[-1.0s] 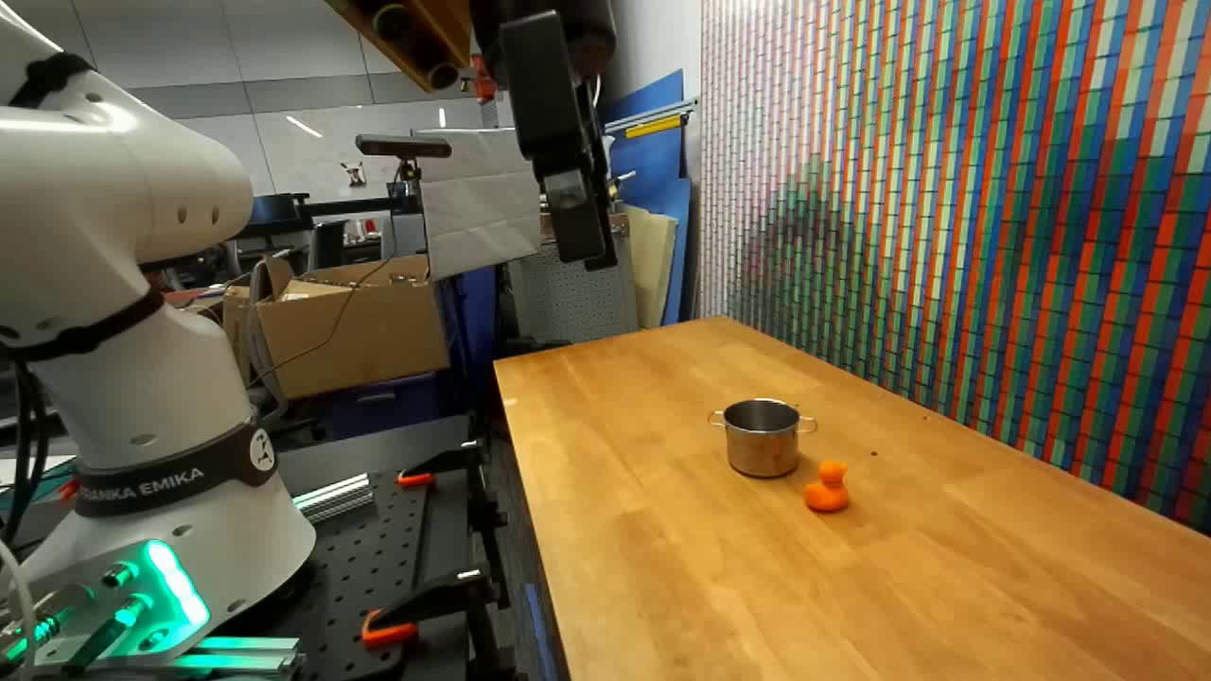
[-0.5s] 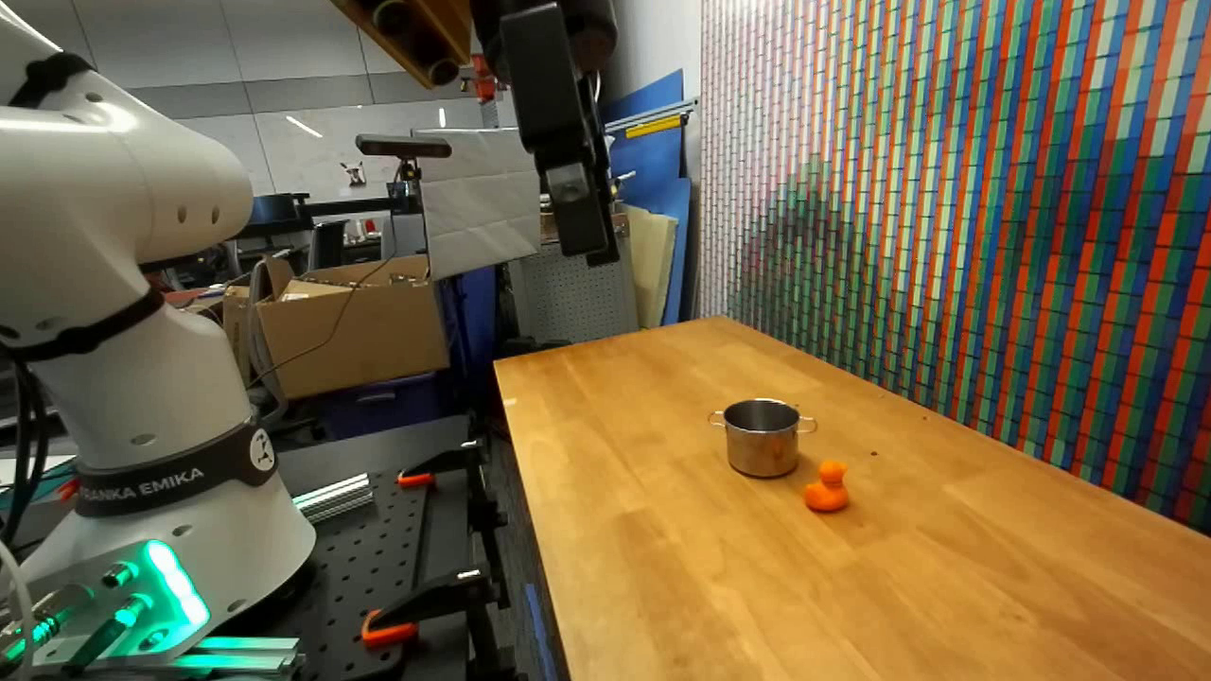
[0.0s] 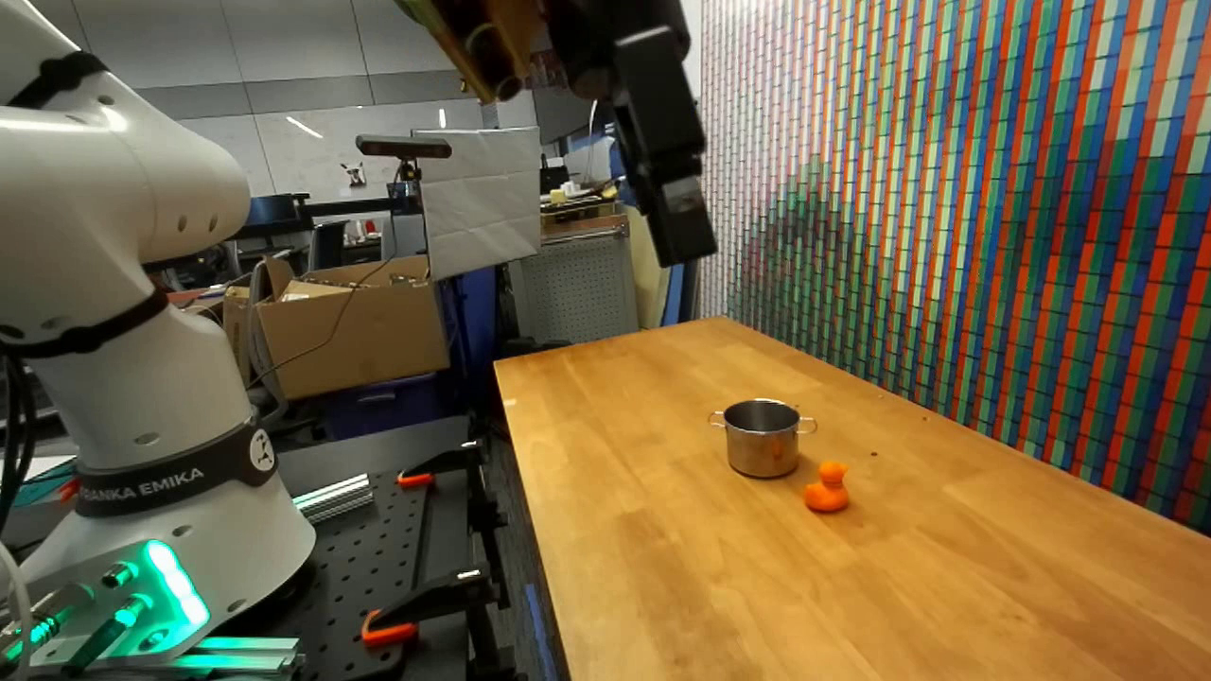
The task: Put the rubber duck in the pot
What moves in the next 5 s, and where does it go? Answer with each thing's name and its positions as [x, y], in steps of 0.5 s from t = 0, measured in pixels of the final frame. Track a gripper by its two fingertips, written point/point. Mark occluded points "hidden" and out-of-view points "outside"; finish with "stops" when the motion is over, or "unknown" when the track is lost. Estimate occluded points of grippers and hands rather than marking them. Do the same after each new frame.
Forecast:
orange rubber duck: [827, 488] [827, 488] [827, 488] [827, 488] [827, 488] [827, 488] [827, 488] [830, 481] [795, 408] [747, 366] [730, 378]
gripper: [700, 259]/[678, 266] [793, 387]/[740, 345] [845, 477]/[779, 423] [843, 491]/[774, 444] [840, 504]/[773, 464] [868, 513]/[799, 475] [862, 516]/[816, 488] [861, 510]/[832, 489] [813, 427]/[789, 406] [766, 373]/[743, 358] [748, 389]/[722, 381]

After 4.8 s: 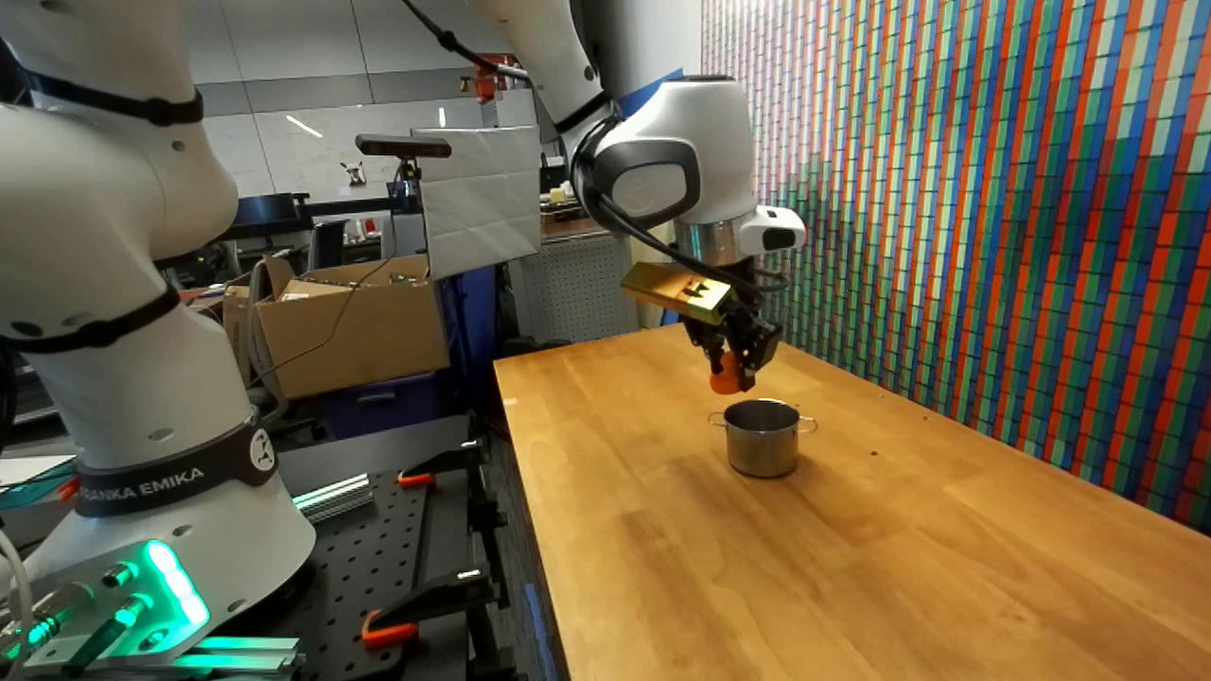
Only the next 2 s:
orange rubber duck: [727, 375] [735, 383] [764, 437] stops
gripper: [746, 387]/[721, 376] [754, 390]/[726, 385] [760, 391]/[708, 383] [721, 399]/[668, 372] [732, 336]/[671, 309]

